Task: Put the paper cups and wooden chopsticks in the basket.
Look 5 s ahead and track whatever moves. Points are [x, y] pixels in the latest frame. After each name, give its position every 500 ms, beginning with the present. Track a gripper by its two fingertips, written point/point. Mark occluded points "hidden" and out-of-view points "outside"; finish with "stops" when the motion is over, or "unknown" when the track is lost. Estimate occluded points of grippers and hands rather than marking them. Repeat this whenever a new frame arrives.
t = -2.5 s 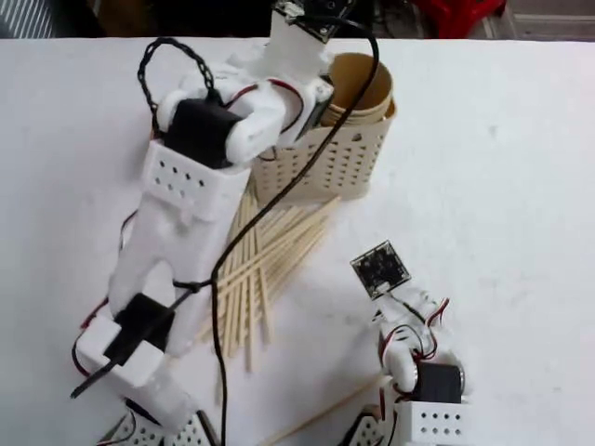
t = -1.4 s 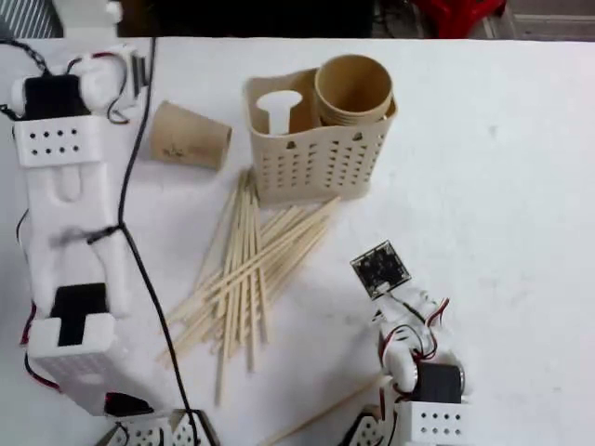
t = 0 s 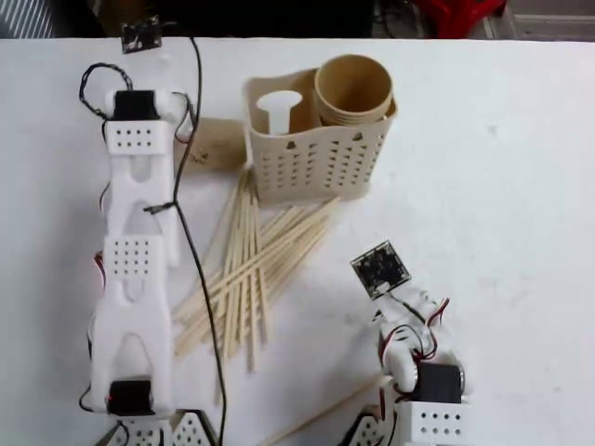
brown paper cup: [210, 145] [207, 138] [206, 137] [206, 137] [180, 143] [152, 145] [146, 143] [130, 158] [108, 172] [76, 197] [62, 214]
left gripper: [167, 135]/[184, 137] [86, 146]/[104, 144] [103, 140]/[122, 138] [143, 130]/[164, 129] [119, 137]/[141, 134] [92, 122]/[118, 117] [147, 88]/[189, 72] [122, 125]/[165, 113] [88, 150]/[120, 143] [37, 178]/[55, 176] [18, 209]/[37, 211]

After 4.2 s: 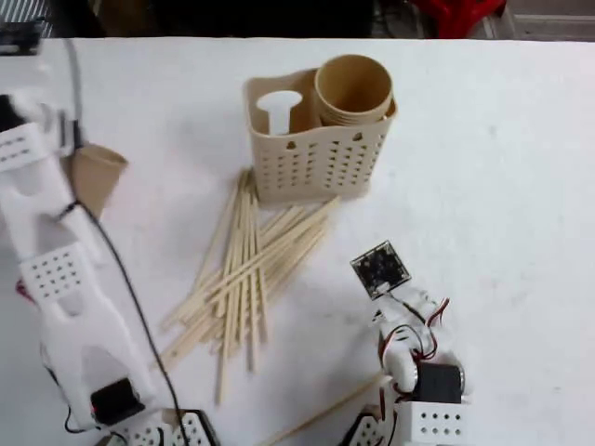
brown paper cup: [93, 179] [62, 212] [68, 212] [75, 200] [138, 119] [349, 94] [359, 98] [354, 96] [368, 76] [364, 78] [354, 86]
left gripper: [65, 153]/[84, 149] [12, 200]/[30, 199] [33, 213]/[55, 216] [44, 194]/[60, 192] [97, 123]/[113, 121] [310, 86]/[324, 92] [321, 87]/[335, 95] [318, 88]/[332, 95] [332, 68]/[346, 75] [329, 69]/[343, 76] [319, 78]/[335, 86]

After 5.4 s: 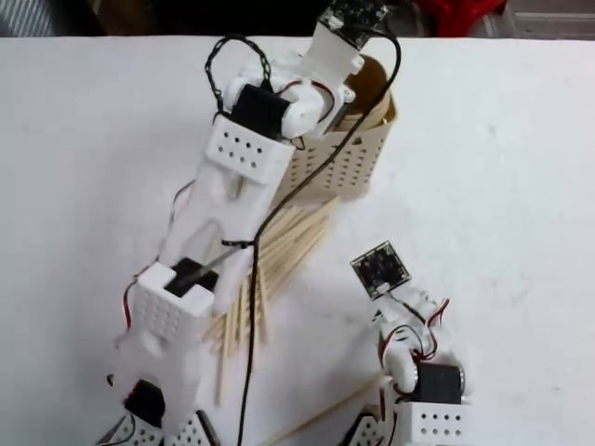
wooden chopstick: [273, 249] [273, 249] [273, 249] [273, 249] [273, 249] [273, 249] [273, 249] [271, 249] [265, 245] [252, 224] [255, 157]
wooden chopstick: [271, 247] [271, 247] [271, 247] [271, 247] [271, 247] [271, 247] [271, 247] [268, 247] [261, 241] [247, 219] [250, 153]
left gripper: [313, 88]/[334, 99] [309, 85]/[330, 96] [141, 92]/[166, 92] [142, 197]/[163, 206] [179, 248]/[198, 263] [212, 246]/[231, 262] [244, 244]/[263, 261] [259, 245]/[272, 258] [253, 242]/[263, 252] [240, 219]/[251, 227] [234, 174]/[246, 181]
right gripper: [377, 318]/[389, 310] [377, 318]/[389, 310] [377, 318]/[389, 310] [377, 318]/[389, 310] [380, 318]/[392, 311] [386, 318]/[398, 312] [392, 319]/[404, 313] stops

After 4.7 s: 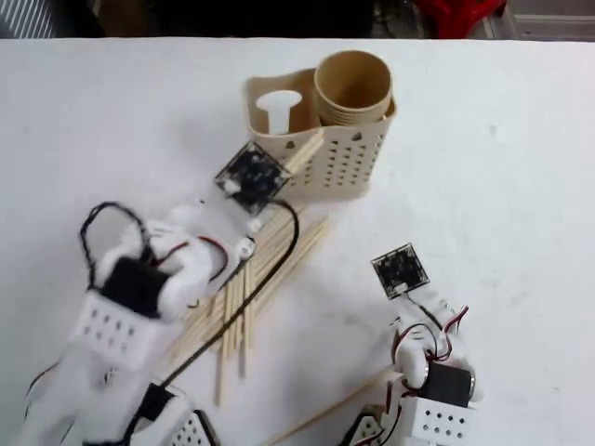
wooden chopstick: [244, 212] [261, 121] [278, 58] [278, 45] [266, 67] hidden hidden [259, 101] stops
wooden chopstick: [241, 206] [257, 118] [272, 56] [272, 44] [258, 67] hidden hidden [263, 135] stops
left gripper: [235, 204]/[246, 213] [232, 153]/[245, 160] [277, 41]/[294, 43] [274, 30]/[287, 33] [256, 71]/[269, 73] [242, 65]/[263, 66] [185, 117]/[208, 117] [128, 169]/[152, 168] [136, 195]/[163, 193] [138, 200]/[165, 198] [138, 200]/[165, 198]
right gripper: [394, 319]/[406, 313] [394, 319]/[406, 313] [394, 319]/[406, 313] [394, 319]/[406, 313] [394, 319]/[406, 313] [394, 319]/[406, 313] [394, 319]/[406, 313] [394, 319]/[406, 313] [385, 338]/[393, 314] [358, 364]/[350, 336] [349, 386]/[332, 361]

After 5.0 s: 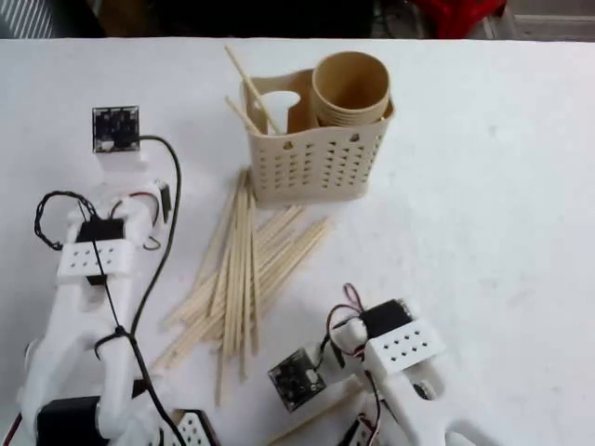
wooden chopstick: [324, 411] [324, 411] hidden [324, 409] hidden [311, 339] [304, 288] [277, 233] [273, 155] [269, 76] [263, 75]
left gripper: [138, 200]/[165, 198] [138, 200]/[165, 198] [125, 202]/[152, 198] [128, 192]/[153, 189] [126, 191]/[152, 188] stops
right gripper: [349, 386]/[332, 361] [337, 400]/[321, 376] [314, 425]/[299, 402] [305, 423]/[298, 413] [300, 395]/[297, 386] [309, 344]/[310, 334] [304, 293]/[307, 284] [272, 232]/[279, 225] [267, 138]/[276, 134] [262, 45]/[272, 42] [263, 53]/[279, 49]

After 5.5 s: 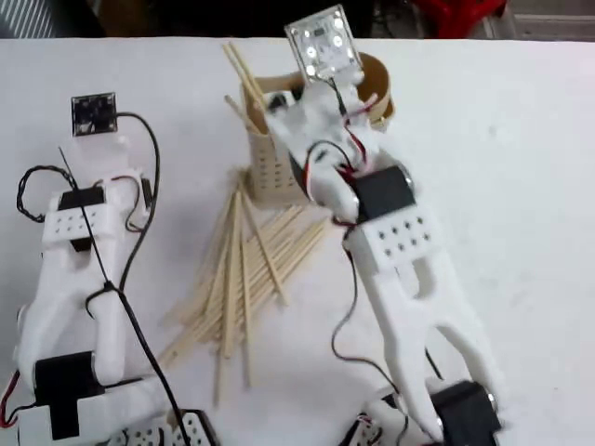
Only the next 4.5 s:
wooden chopstick: [225, 329] [225, 329] [225, 329] [222, 329] [218, 329] [216, 328] [215, 328] [195, 296] [176, 264] [156, 232]
left gripper: [123, 192]/[148, 190] [151, 204]/[178, 208] [200, 222]/[225, 232] [216, 241]/[238, 251] [217, 240]/[236, 247] [215, 235]/[230, 241] [213, 230]/[225, 235] [199, 207]/[211, 212] [185, 185]/[198, 190] [171, 163]/[184, 167]
right gripper: [273, 100]/[297, 91] [327, 232]/[348, 220] [364, 290]/[380, 280] [370, 308]/[383, 300] [369, 315]/[381, 308] stops

